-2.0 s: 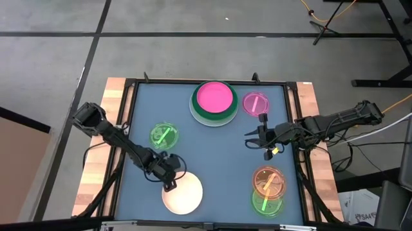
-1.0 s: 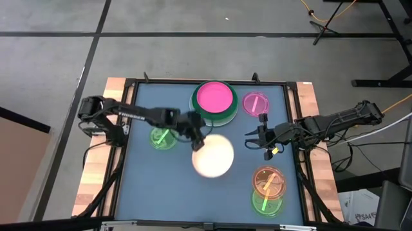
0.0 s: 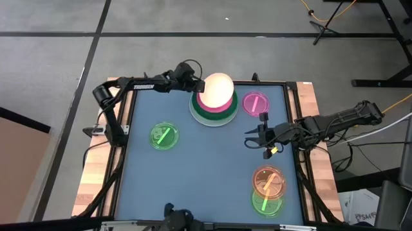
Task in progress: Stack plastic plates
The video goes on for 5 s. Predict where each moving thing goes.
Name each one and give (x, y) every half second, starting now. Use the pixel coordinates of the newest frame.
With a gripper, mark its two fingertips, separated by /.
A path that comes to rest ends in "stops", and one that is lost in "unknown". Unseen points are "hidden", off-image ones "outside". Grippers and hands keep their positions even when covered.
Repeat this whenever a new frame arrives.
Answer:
robot's left gripper: (202, 87)/(202, 87) (201, 89)/(201, 89) (201, 92)/(201, 92) (201, 92)/(201, 92) (200, 91)/(201, 91) (201, 90)/(202, 90) (204, 87)/(206, 87) (212, 88)/(213, 89) (219, 104)/(220, 106) (221, 116)/(222, 118) (220, 117)/(221, 118)
robot's right gripper: (246, 138)/(245, 133) (246, 137)/(245, 133) (246, 137)/(245, 133) (246, 137)/(245, 133) (246, 137)/(245, 133) (246, 137)/(245, 133) (247, 137)/(247, 133) (247, 129)/(248, 125) (249, 110)/(250, 107) (258, 108)/(259, 104) (251, 113)/(252, 110)

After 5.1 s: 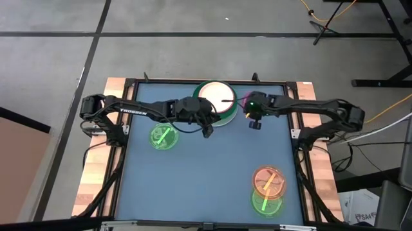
translucent pink plate: (256, 104) (255, 103) (255, 103) (255, 102) (254, 101) (253, 100) (252, 100) (251, 95) (246, 87) (232, 81) (221, 84)
robot's left gripper: (220, 117)/(221, 119) (220, 117)/(221, 119) (220, 117)/(221, 119) (220, 117)/(221, 119) (220, 117)/(221, 119) (220, 117)/(221, 118) (213, 117)/(214, 118) (196, 123)/(197, 125) (195, 126)/(195, 128) stops
robot's right gripper: (250, 113)/(251, 110) (248, 114)/(249, 111) (248, 114)/(249, 111) (248, 113)/(249, 110) (248, 113)/(249, 111) (249, 112)/(249, 112) (249, 111)/(249, 111) (248, 106)/(248, 106) (247, 98)/(247, 98) (235, 93)/(235, 93) (225, 96)/(225, 96)

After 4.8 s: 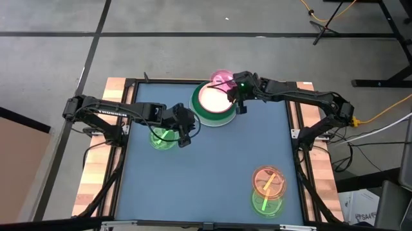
translucent pink plate: (223, 81) (217, 89) (213, 95) (214, 95) stops
robot's left gripper: (195, 126)/(195, 128) (195, 126)/(195, 128) (195, 126)/(195, 128) (195, 126)/(195, 128) (195, 126)/(195, 128) (192, 120)/(192, 122) (177, 115)/(177, 116) (167, 112)/(168, 113) (157, 121)/(160, 125) (159, 123)/(161, 126) (159, 125)/(161, 128)
robot's right gripper: (228, 94)/(228, 94) (222, 101)/(222, 101) (221, 105)/(221, 105) (221, 106)/(221, 106) (221, 107)/(221, 105) (226, 111)/(225, 108) (229, 115)/(228, 112) (232, 123)/(231, 120) stops

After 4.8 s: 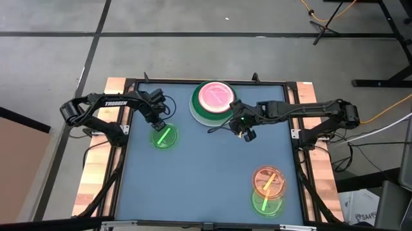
translucent green plate: (164, 136) (166, 137) (167, 138) (169, 139) (186, 130) (203, 121) (208, 110) (213, 100) (216, 94) stops
robot's left gripper: (159, 125)/(161, 128) (159, 125)/(160, 127) (160, 126)/(160, 126) (162, 129)/(162, 129) (173, 130)/(173, 130) (191, 112)/(191, 112) (201, 88)/(201, 88) (202, 89)/(202, 89) (204, 93)/(204, 93) stops
robot's right gripper: (232, 123)/(231, 120) (232, 123)/(231, 120) (233, 124)/(232, 121) (240, 130)/(239, 128) (252, 134)/(250, 131) stops

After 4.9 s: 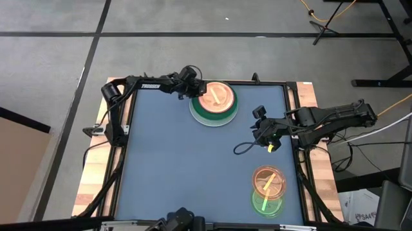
robot's left gripper: (203, 95)/(203, 95) (203, 95)/(203, 95) (203, 95)/(203, 95) (202, 96)/(204, 95) (202, 97)/(205, 96) (205, 94)/(207, 94) (211, 101)/(213, 102) (215, 111)/(217, 112) stops
robot's right gripper: (252, 131)/(251, 128) (252, 131)/(251, 128) (252, 131)/(251, 128) (253, 131)/(251, 128) (258, 131)/(256, 128) (261, 142)/(259, 140) (259, 161)/(257, 159) (263, 165)/(261, 163) (265, 167)/(264, 165) stops

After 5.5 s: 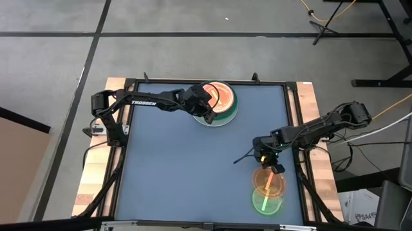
translucent orange plate: (269, 182) (270, 182) (261, 182) (245, 157) (229, 131) (218, 103) (218, 98) stops
robot's left gripper: (216, 113)/(218, 115) (216, 113)/(218, 115) (216, 111)/(217, 113) (210, 104)/(211, 107) (205, 104)/(207, 107) stops
robot's right gripper: (264, 169)/(263, 167) (263, 168)/(263, 168) (255, 167)/(255, 167) (243, 156)/(243, 156) (231, 119)/(231, 119) (228, 91)/(228, 91) (227, 84)/(227, 84) (226, 86)/(226, 86) (227, 87)/(227, 87) (226, 89)/(228, 86) (226, 90)/(228, 86)

